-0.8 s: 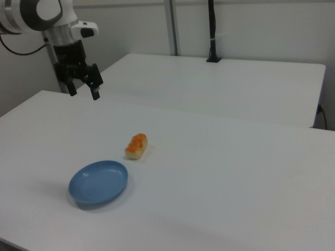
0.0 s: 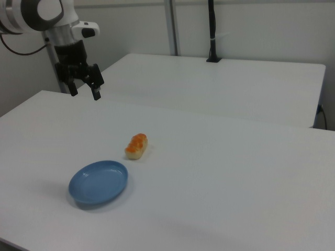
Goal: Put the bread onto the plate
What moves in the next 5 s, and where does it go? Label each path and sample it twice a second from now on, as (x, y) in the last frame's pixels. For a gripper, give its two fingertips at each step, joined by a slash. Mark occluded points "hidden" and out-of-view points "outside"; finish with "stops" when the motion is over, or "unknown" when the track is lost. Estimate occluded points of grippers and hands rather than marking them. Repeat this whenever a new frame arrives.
orange-topped bread roll: (137, 146) (137, 146) (137, 146) (136, 146) (136, 146) (137, 146) (137, 146) (135, 140) (130, 129) (124, 117) (106, 132)
gripper: (98, 99)/(77, 96) (101, 101)/(79, 99) (129, 114)/(108, 110) (147, 139)/(128, 135) (150, 147)/(131, 144) (151, 140)/(132, 137) (147, 146)/(129, 143) (143, 150)/(134, 148) (142, 148)/(135, 147) (132, 120)/(124, 119) (115, 133)/(108, 132)

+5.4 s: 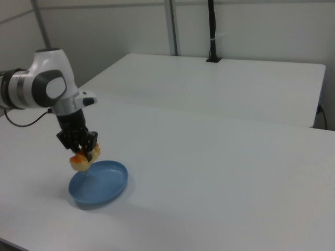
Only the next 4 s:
orange-topped bread roll: (85, 156) (90, 167) (96, 177) stops
gripper: (92, 157)/(84, 157) (94, 172)/(86, 171) (100, 180)/(92, 178) (107, 179)/(88, 175) (108, 154)/(88, 151) (99, 113)/(78, 111) (100, 98)/(79, 96) stops

